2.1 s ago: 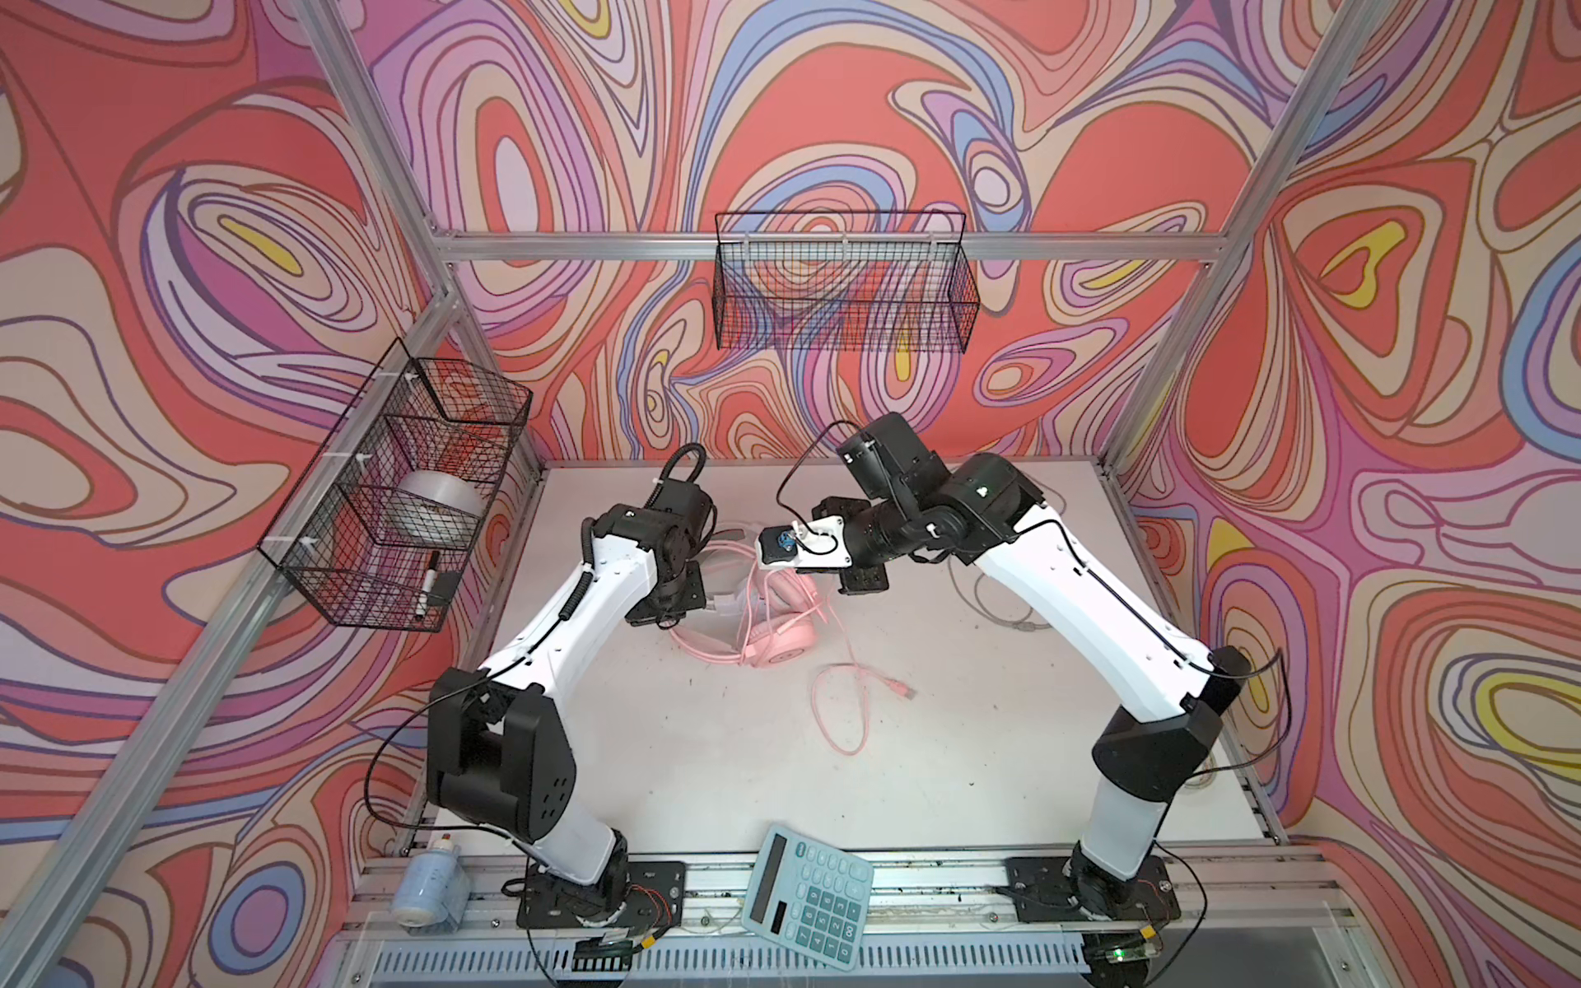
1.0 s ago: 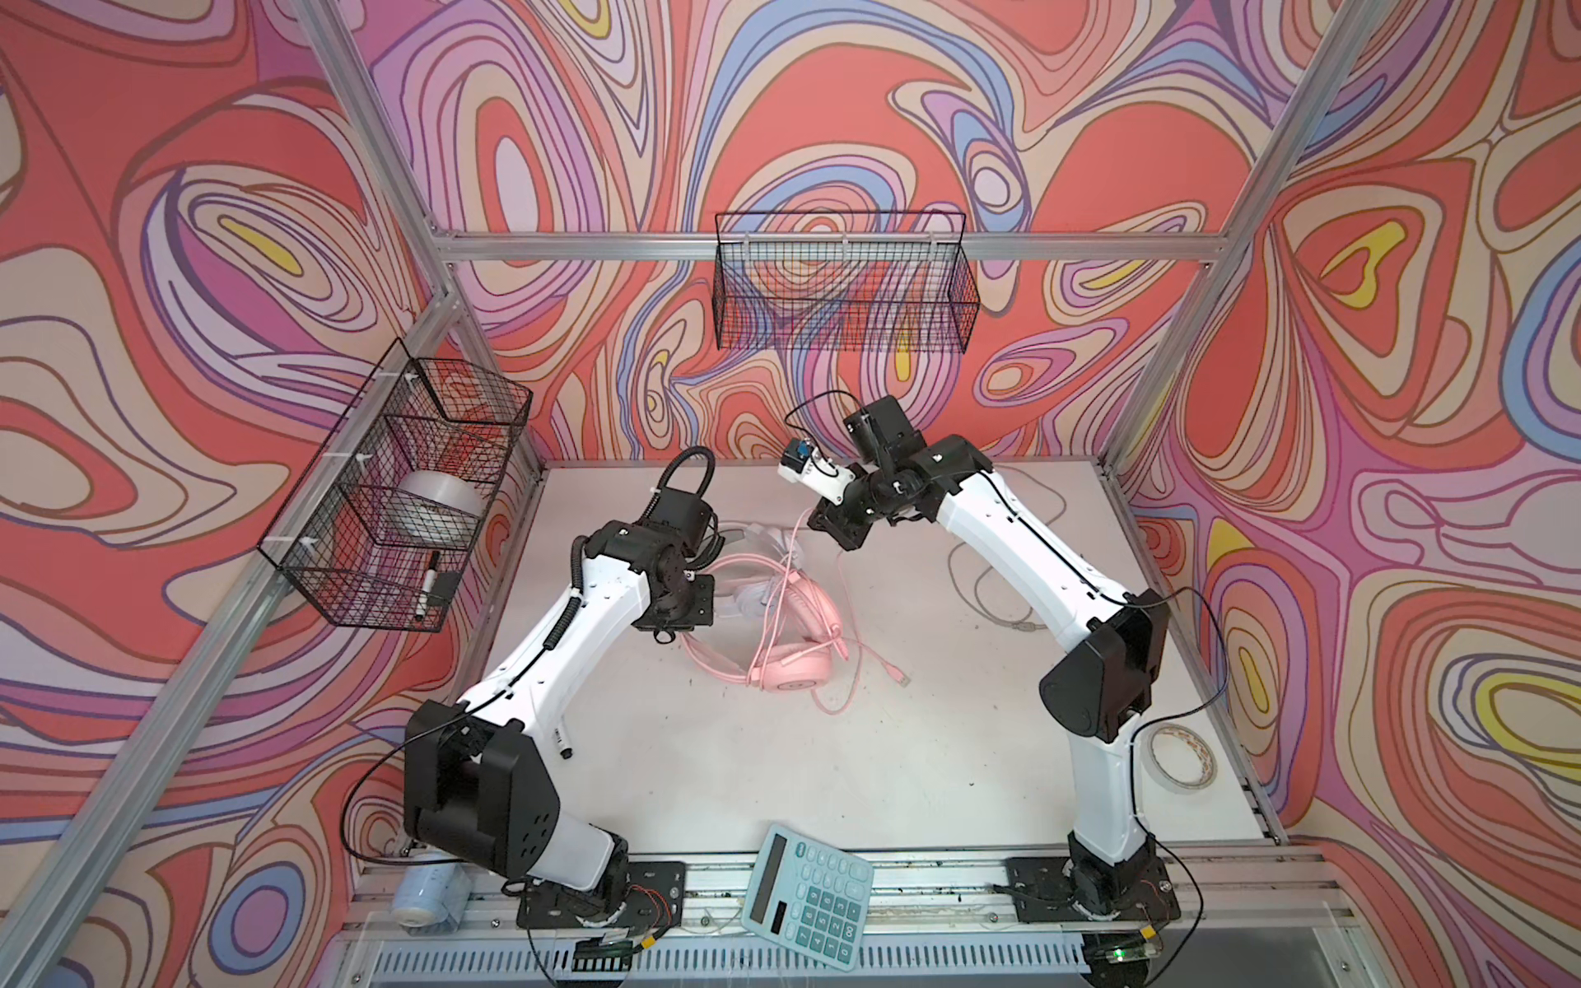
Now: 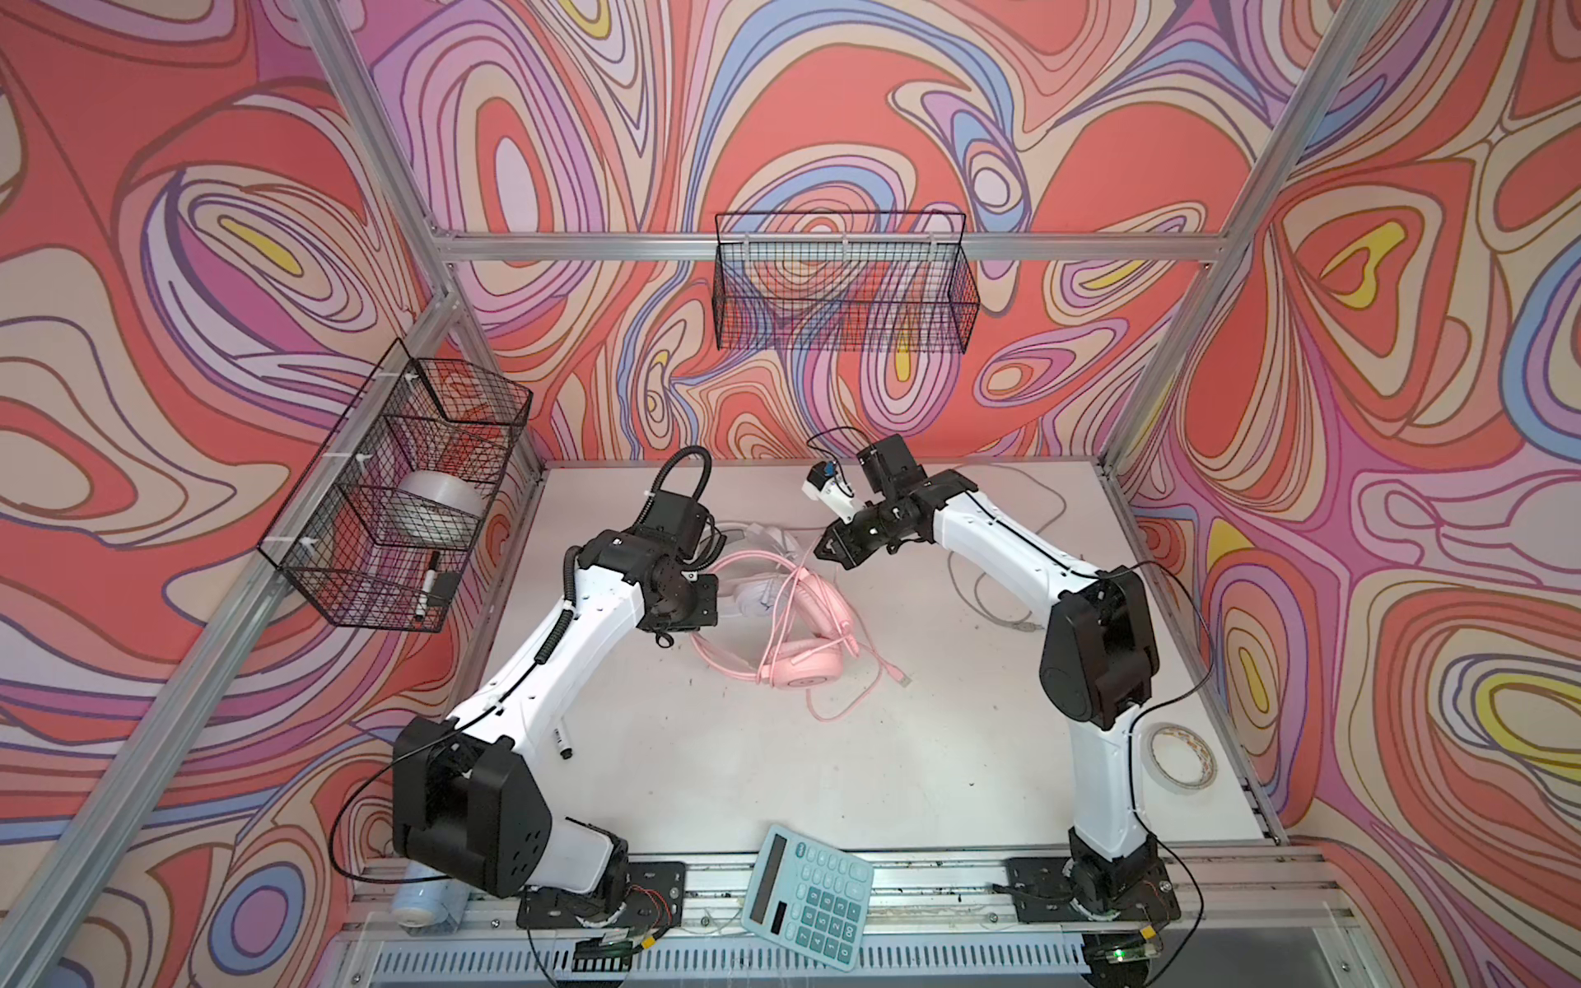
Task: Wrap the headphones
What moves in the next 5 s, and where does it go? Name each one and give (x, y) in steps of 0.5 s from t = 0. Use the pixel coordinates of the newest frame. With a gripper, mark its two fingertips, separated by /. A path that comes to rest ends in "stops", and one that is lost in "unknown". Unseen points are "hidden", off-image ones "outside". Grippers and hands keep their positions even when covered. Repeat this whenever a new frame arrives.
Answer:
robot's right gripper: (818, 553)/(822, 550) (841, 569)/(851, 565) (864, 575)/(881, 571) (887, 601)/(907, 595) (900, 653)/(921, 648) (892, 664)/(913, 659) (885, 670)/(904, 664) (894, 668)/(904, 664) (894, 672)/(901, 669) (897, 668)/(905, 665) (904, 659)/(911, 655)

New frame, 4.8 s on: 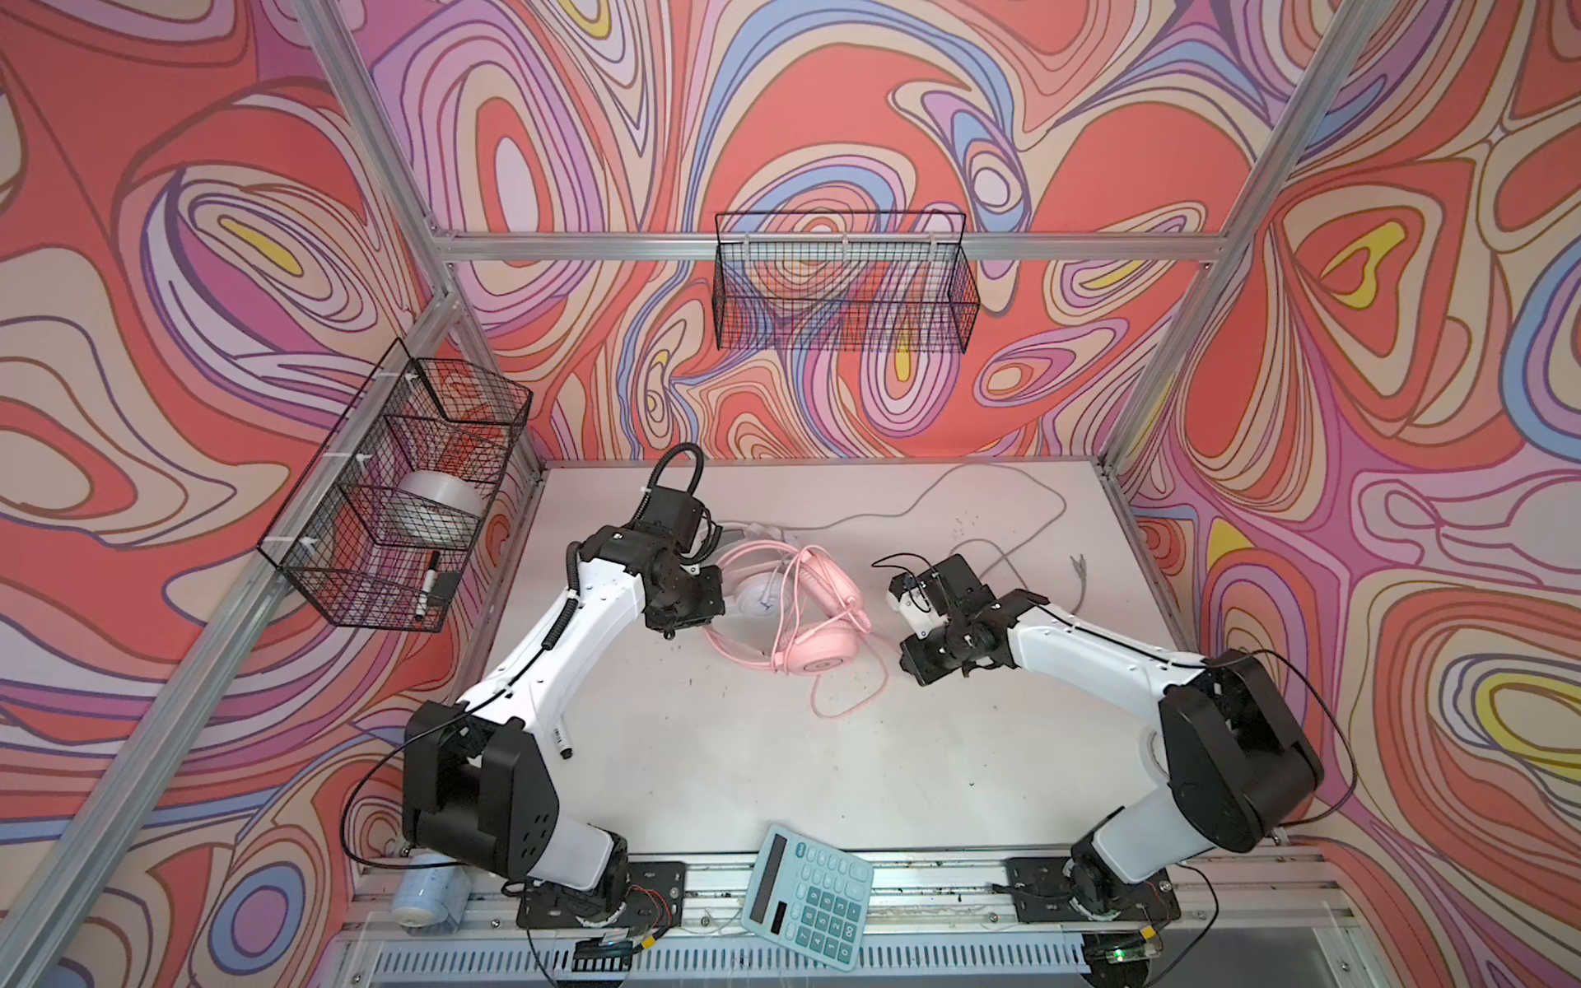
robot's right gripper: (904, 665)/(911, 661) (897, 662)/(902, 655) (873, 694)/(875, 686) (839, 647)/(840, 638) (804, 582)/(807, 573) (797, 544)/(801, 536) (836, 496)/(842, 490) (866, 487)/(873, 484) (887, 508)/(895, 506) (907, 544)/(915, 542) (942, 547)/(949, 545)

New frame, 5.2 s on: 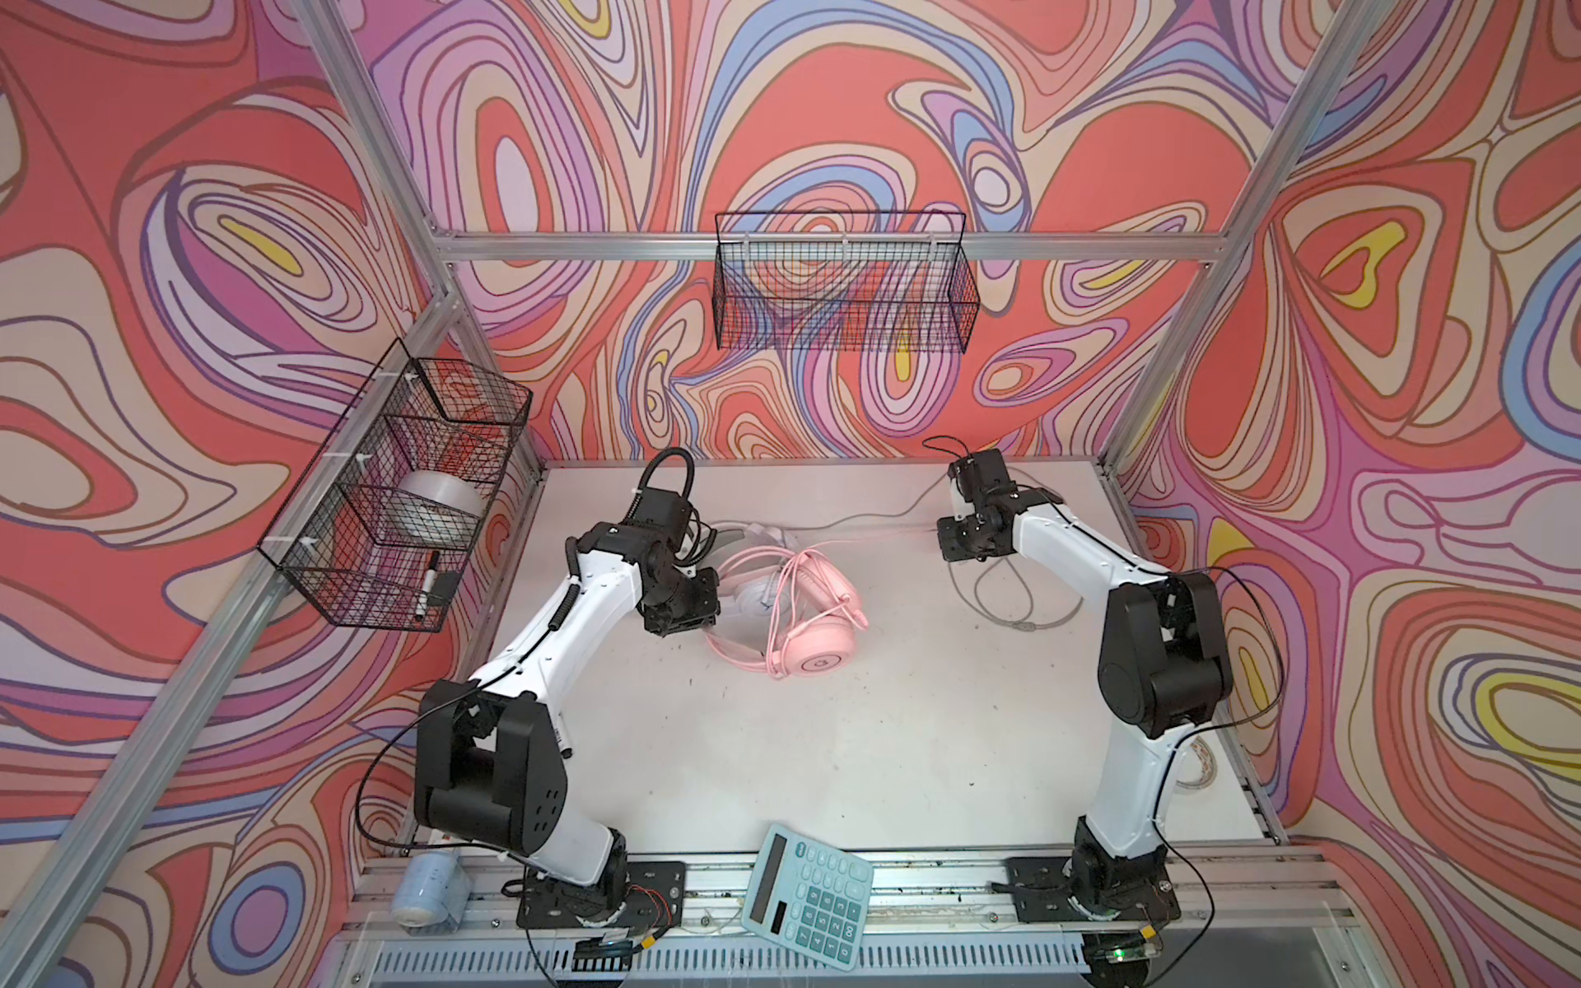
pink headphones with cable: (788, 610) (786, 610) (786, 580) (771, 556) (762, 558) (754, 562) (747, 567) (746, 580) (751, 588) (759, 597) (769, 609)
robot's left gripper: (710, 621)/(713, 621) (709, 626)/(712, 624) (722, 611)/(724, 609) (710, 597)/(712, 595) (704, 603)/(707, 601) (692, 608)/(695, 605) (681, 611)/(684, 609) (673, 624)/(676, 621) (675, 625)/(679, 623) (681, 621)/(685, 619) (693, 623)/(697, 622)
robot's right gripper: (954, 544)/(962, 543) (959, 563)/(967, 562) (942, 562)/(949, 560) (921, 596)/(928, 592) (888, 641)/(893, 634) (854, 666)/(857, 657) (816, 664)/(817, 653) (788, 656)/(788, 645) (772, 654)/(771, 643) (762, 650)/(760, 640) (757, 652)/(756, 641)

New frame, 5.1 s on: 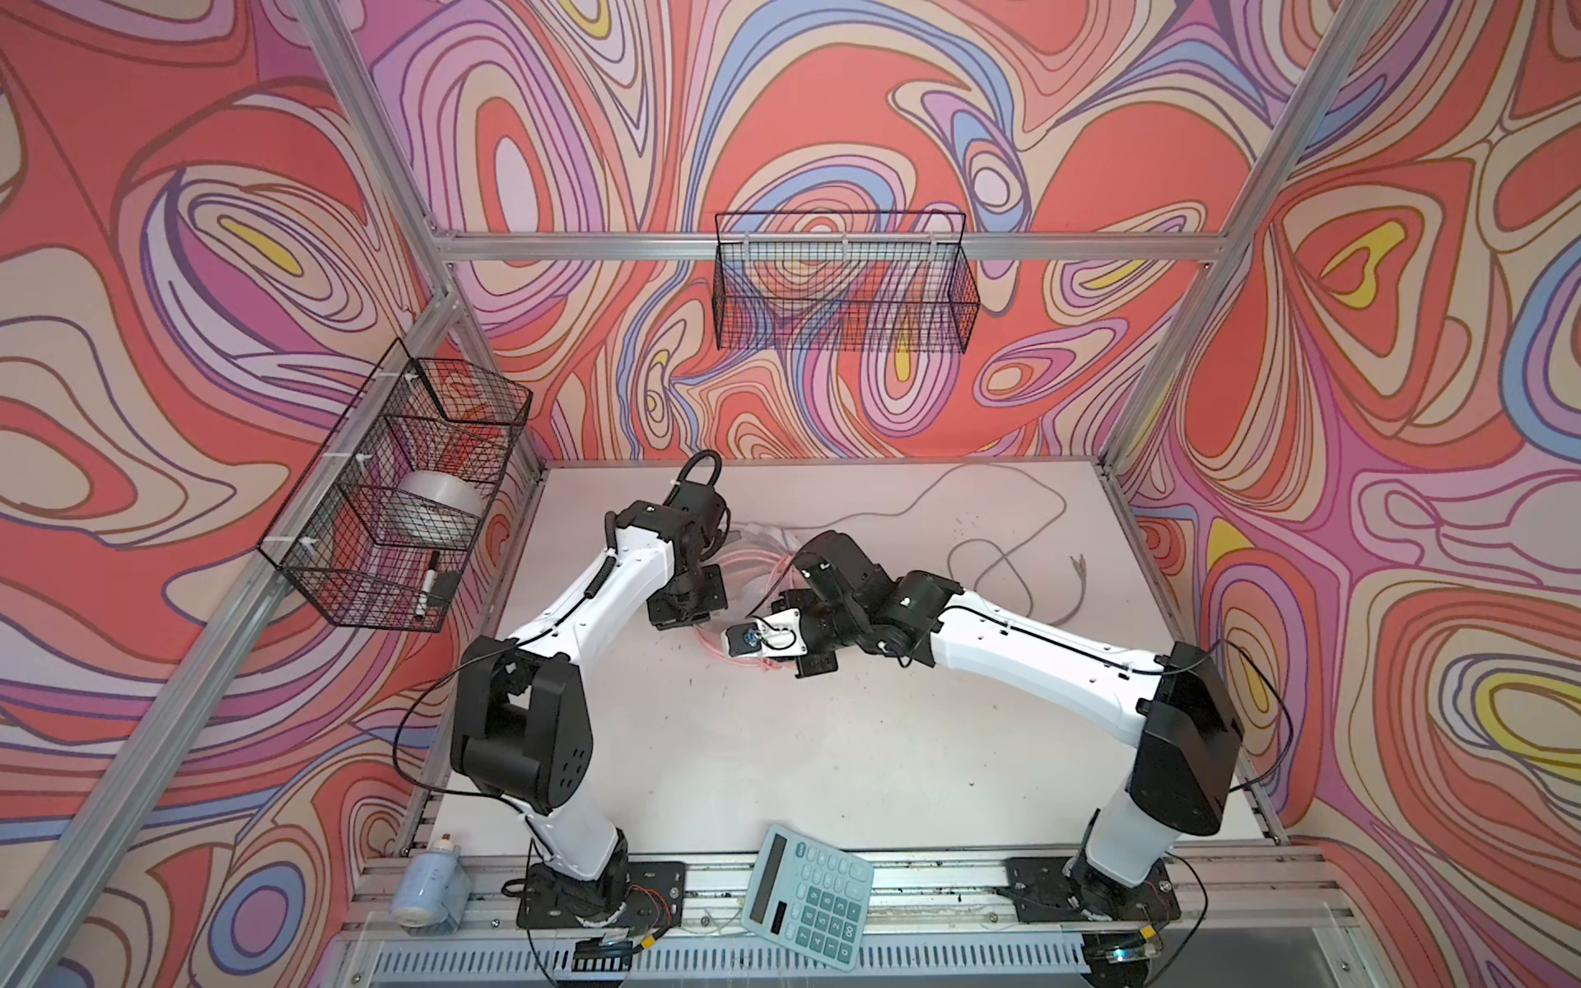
pink headphones with cable: (771, 610) (785, 617) (790, 619) stops
robot's left gripper: (695, 622)/(699, 621) (711, 621)/(715, 620) (718, 622)/(722, 622) (720, 622)/(724, 622) (721, 620)/(724, 619) (721, 621)/(724, 621) (723, 623)/(726, 622) stops
robot's right gripper: (757, 652)/(756, 641) (758, 652)/(756, 642) (755, 652)/(753, 642) (768, 638)/(767, 629) (774, 634)/(773, 625) (776, 626)/(776, 606) (779, 623)/(780, 598) (788, 620)/(791, 592) (811, 655)/(806, 624) (802, 723)/(789, 696) (791, 753)/(776, 729)

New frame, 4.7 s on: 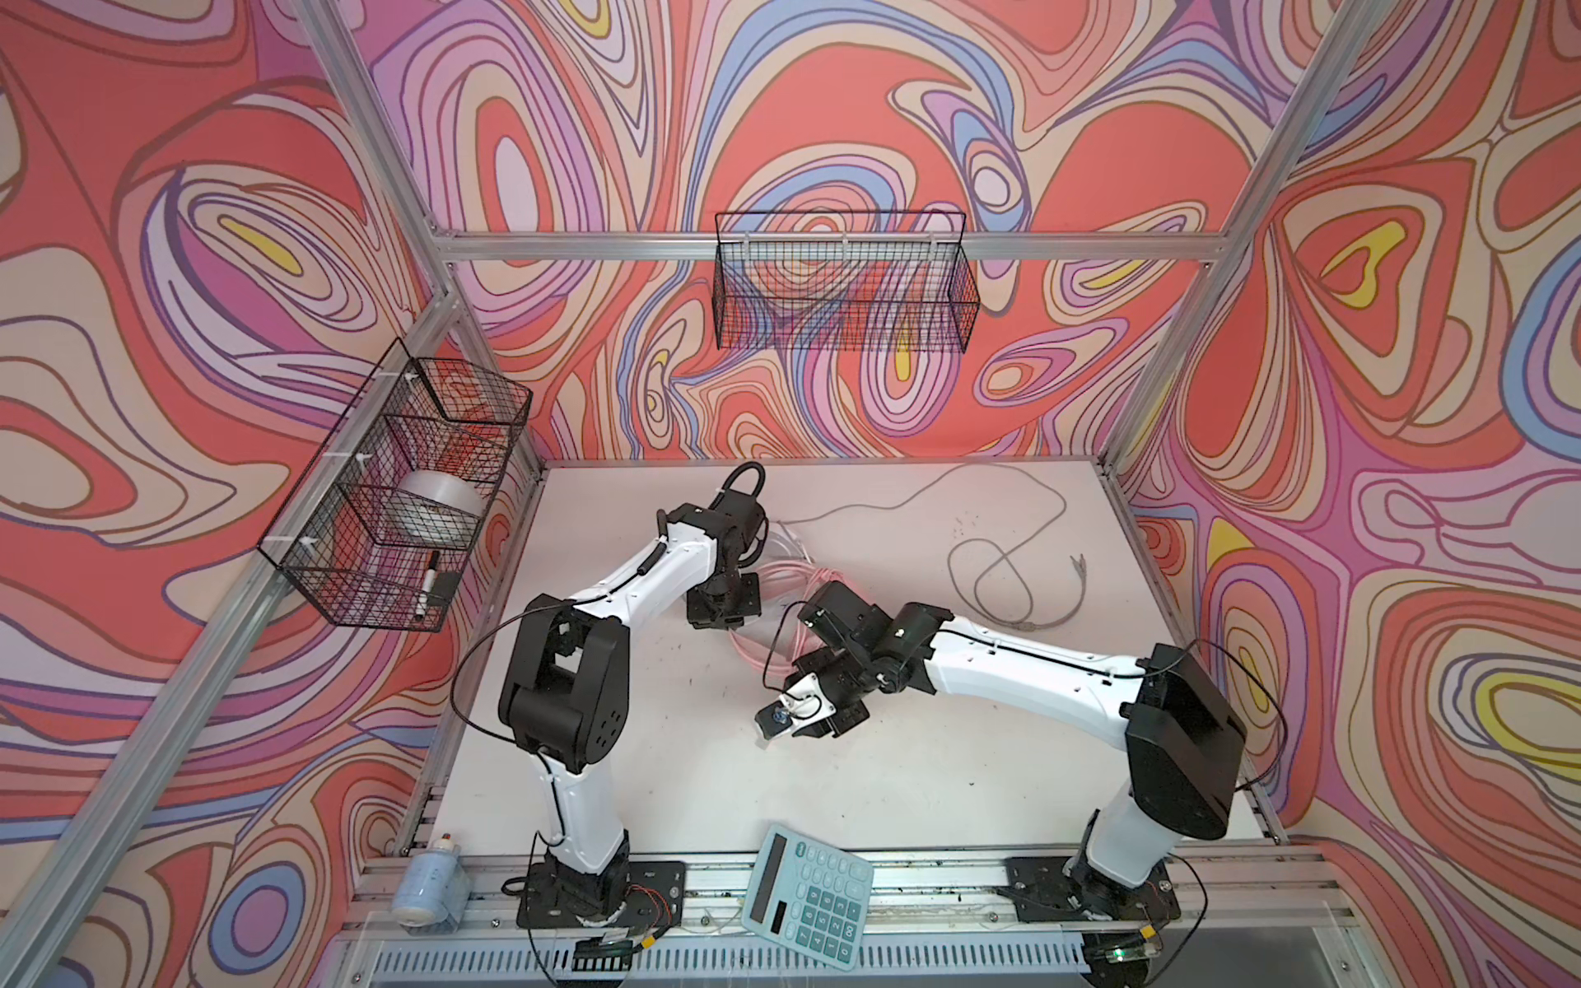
robot's right gripper: (796, 734)/(782, 708) (789, 751)/(774, 728) (779, 741)/(763, 719) (779, 736)/(767, 719) (771, 727)/(766, 719) (768, 729)/(763, 721) (769, 706)/(766, 697) (769, 682)/(769, 673) (773, 647)/(776, 640) (768, 625)/(774, 620) (762, 628)/(770, 626)

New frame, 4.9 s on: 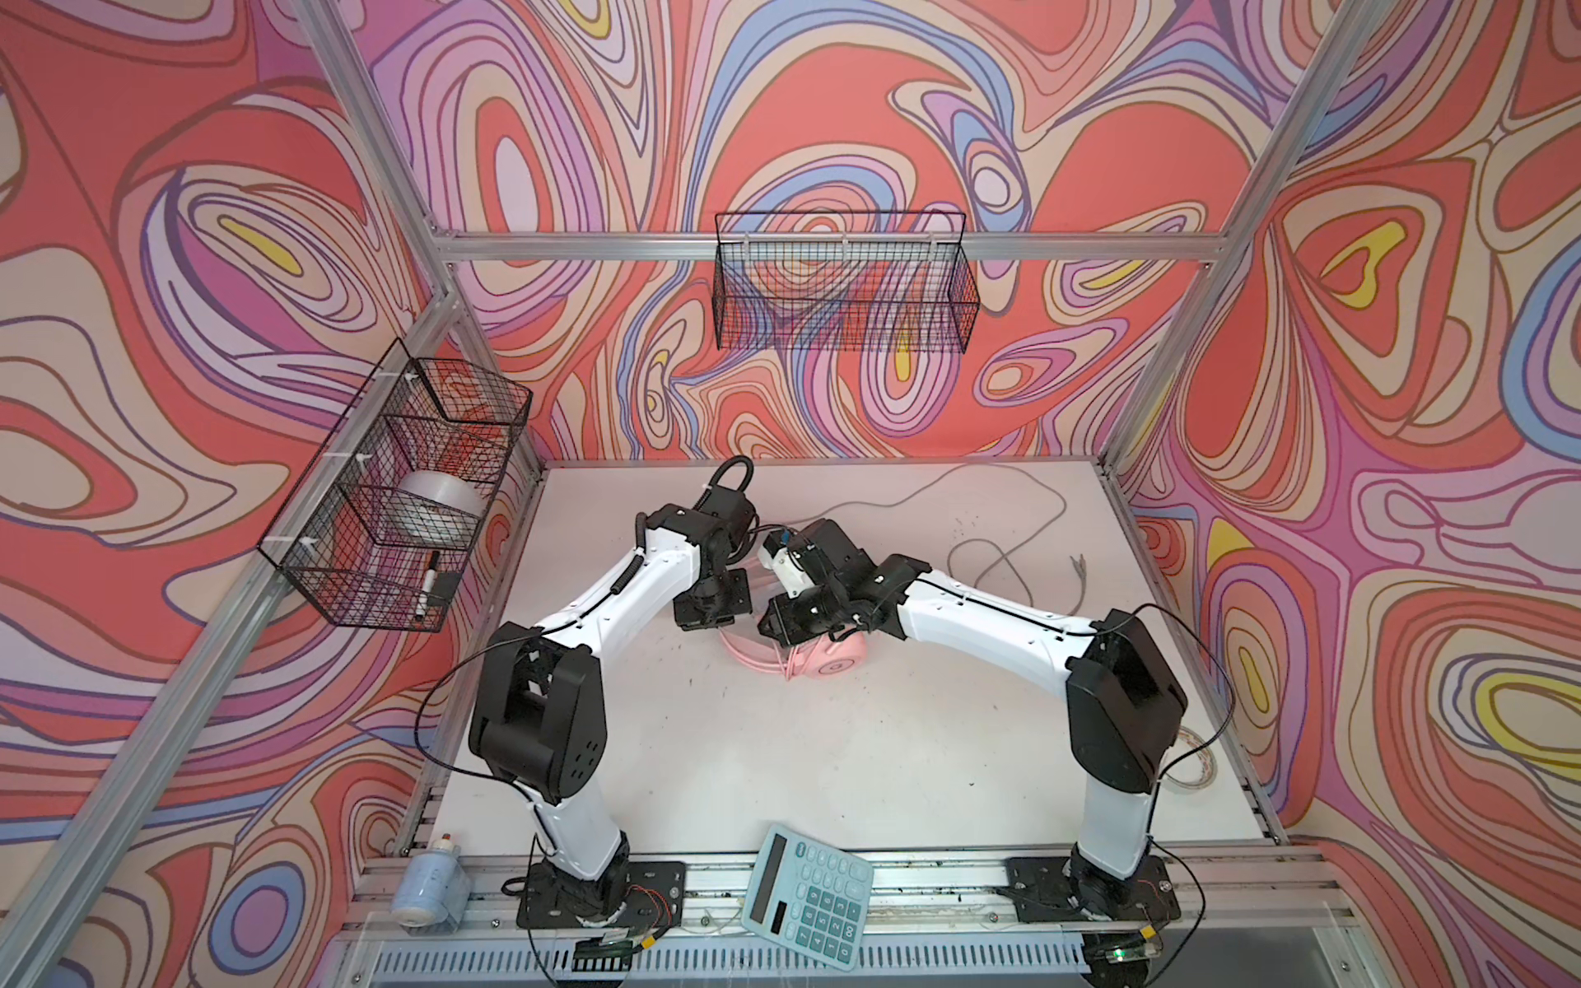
pink headphones with cable: (795, 620) (795, 620) (795, 620) (795, 624) (795, 655) (794, 673) (797, 663) (800, 658) (799, 679) stops
robot's left gripper: (721, 624)/(724, 624) (721, 626)/(725, 626) (722, 627)/(725, 627) (722, 629)/(726, 628) (722, 653)/(726, 652) (717, 682)/(721, 682) (717, 681)/(720, 680) (717, 658)/(720, 658) (713, 690)/(717, 690) (733, 666)/(737, 666) (720, 673)/(724, 673)
robot's right gripper: (762, 628)/(769, 625) (760, 627)/(772, 623) (760, 616)/(774, 611) (787, 587)/(812, 577) (879, 549)/(939, 536) (908, 554)/(970, 545) (912, 556)/(974, 546) (911, 556)/(973, 547) (909, 557)/(971, 547) (900, 561)/(956, 553) (838, 559)/(879, 551)

